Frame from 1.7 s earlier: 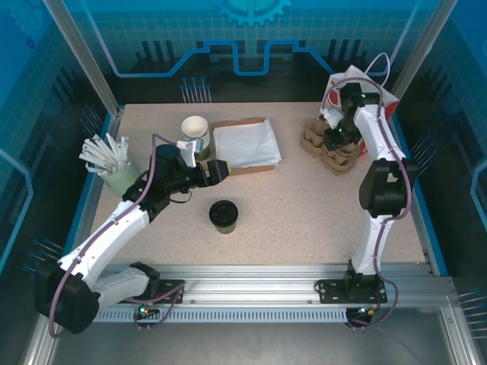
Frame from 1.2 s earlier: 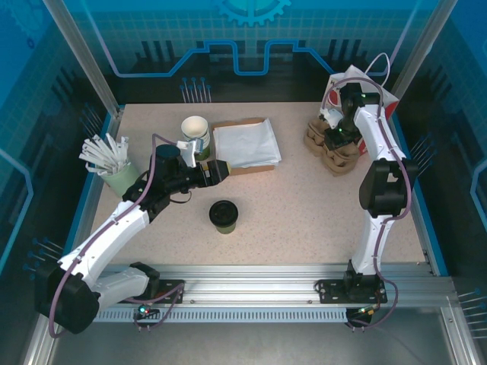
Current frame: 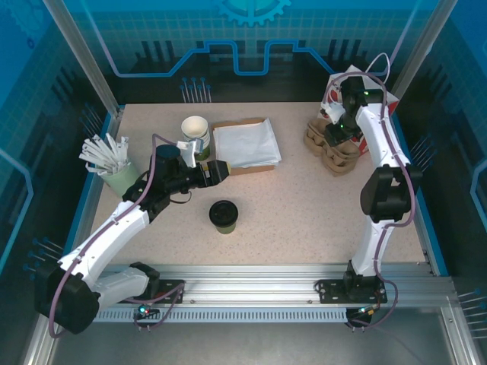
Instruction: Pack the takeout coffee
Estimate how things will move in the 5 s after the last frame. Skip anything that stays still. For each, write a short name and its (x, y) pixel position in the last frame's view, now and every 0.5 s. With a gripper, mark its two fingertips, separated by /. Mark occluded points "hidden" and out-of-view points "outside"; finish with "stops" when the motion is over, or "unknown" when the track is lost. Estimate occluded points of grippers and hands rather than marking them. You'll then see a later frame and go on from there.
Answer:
brown pulp cup carrier: (333, 141) (333, 141) (333, 141) (334, 140) (335, 138) (335, 135) (332, 132) (287, 177) (265, 198) (263, 205) (263, 208)
robot's left gripper: (216, 170)/(230, 168) (216, 170)/(230, 168) (216, 170)/(229, 168) (215, 170)/(229, 168) (215, 170)/(229, 168) (215, 170)/(228, 168) (212, 171)/(227, 169) (185, 179)/(202, 176) (178, 187)/(194, 183) (180, 187)/(196, 184) (190, 185)/(205, 182)
robot's right gripper: (331, 142)/(338, 139) (328, 148)/(335, 145) (331, 148)/(334, 147) (332, 147)/(335, 146) (335, 142)/(337, 140) (339, 137)/(341, 136) (330, 124)/(332, 122) (288, 174)/(289, 172) (271, 198)/(272, 196) (268, 218)/(271, 213) (286, 184)/(301, 174)

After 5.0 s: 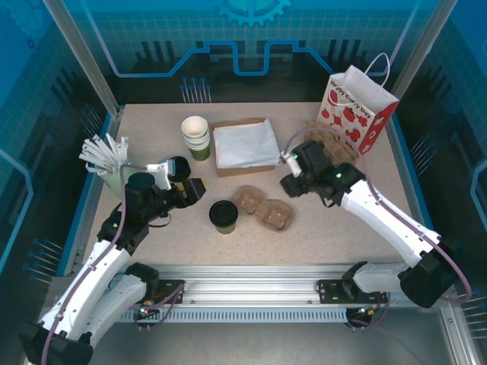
robot's left gripper: (190, 185)/(205, 182) (194, 183)/(208, 180) (195, 182)/(209, 179) (195, 181)/(209, 179) (200, 173)/(214, 171) (202, 173)/(216, 170) stops
robot's right gripper: (287, 183)/(302, 173) (325, 155)/(343, 147) (333, 153)/(347, 145) (332, 125)/(351, 118) (350, 105)/(370, 98) (352, 105)/(367, 100) (349, 102)/(363, 97) (350, 97)/(359, 94) (353, 93)/(356, 93) (357, 88)/(365, 85) (351, 96)/(363, 92)

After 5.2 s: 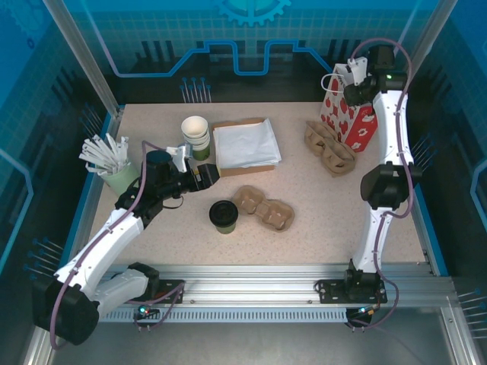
red and white paper bag: (356, 106) (357, 103) (358, 93) (342, 81) (319, 92) (305, 138) (313, 158) (309, 165) (304, 170) stops
robot's left gripper: (206, 174)/(220, 170) (206, 174)/(220, 171) (206, 174)/(220, 171) (203, 172)/(218, 170) (199, 173)/(213, 171) (193, 174)/(212, 174) (193, 175)/(212, 174) (194, 177)/(212, 176) (194, 177)/(213, 176) (195, 177)/(213, 176) (191, 184)/(211, 182)
robot's right gripper: (349, 97)/(360, 94) (349, 96)/(353, 94) (351, 84)/(351, 84) (346, 82)/(346, 82) (321, 92)/(322, 92) (309, 152)/(309, 152) (310, 166)/(310, 166) (309, 167)/(309, 167) (301, 174)/(301, 174) (297, 176)/(299, 173) (293, 195)/(306, 180)

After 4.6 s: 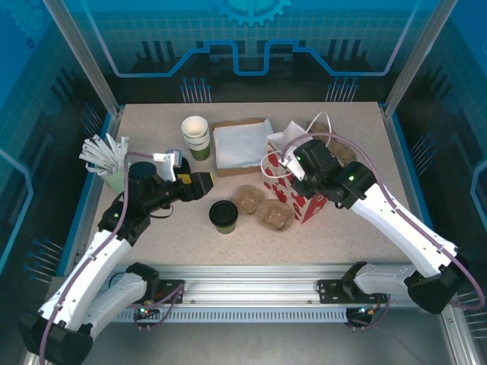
brown pulp cup carrier: (263, 208) (263, 208) (263, 208) (263, 208) (263, 208) (263, 209) (264, 208) (249, 195) (229, 171) (264, 139) (303, 123)
robot's left gripper: (195, 177)/(213, 176) (190, 187)/(209, 185) (188, 190)/(207, 187) (190, 189)/(209, 186) (191, 187)/(209, 185) (191, 186)/(209, 184) (191, 186)/(209, 183) (190, 182)/(207, 179) (169, 170)/(188, 167) (177, 156)/(195, 153) (241, 127)/(258, 132)
robot's right gripper: (298, 179)/(306, 171) (286, 209)/(298, 193) (260, 229)/(270, 215) (260, 213)/(270, 203) (257, 213)/(265, 203) (258, 213)/(265, 205) (260, 209)/(264, 204) (249, 197)/(253, 192) (224, 173)/(229, 169) (266, 129)/(272, 124) (304, 125)/(311, 122)

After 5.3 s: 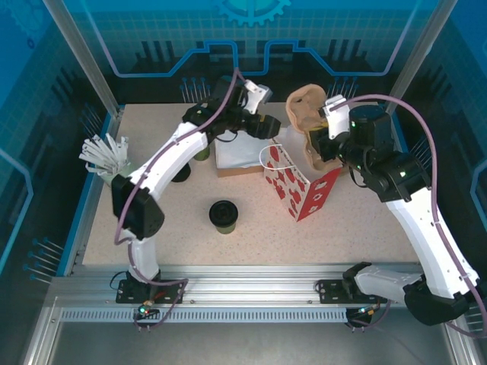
brown pulp cup carrier: (316, 129) (320, 131) (314, 132) (310, 131) (305, 135) (303, 145) (305, 152) (305, 156) stops
robot's left gripper: (264, 119)/(279, 127) (283, 125)/(291, 131) (287, 127)/(288, 127) (285, 130)/(286, 130) (280, 131)/(280, 131) stops
robot's right gripper: (314, 130)/(321, 128) (318, 132)/(325, 130) (313, 135)/(319, 132) (305, 133)/(310, 130) (302, 138)/(307, 135) (301, 145)/(306, 143) (303, 153)/(307, 151) (302, 158)/(306, 156) (303, 159)/(308, 157) stops

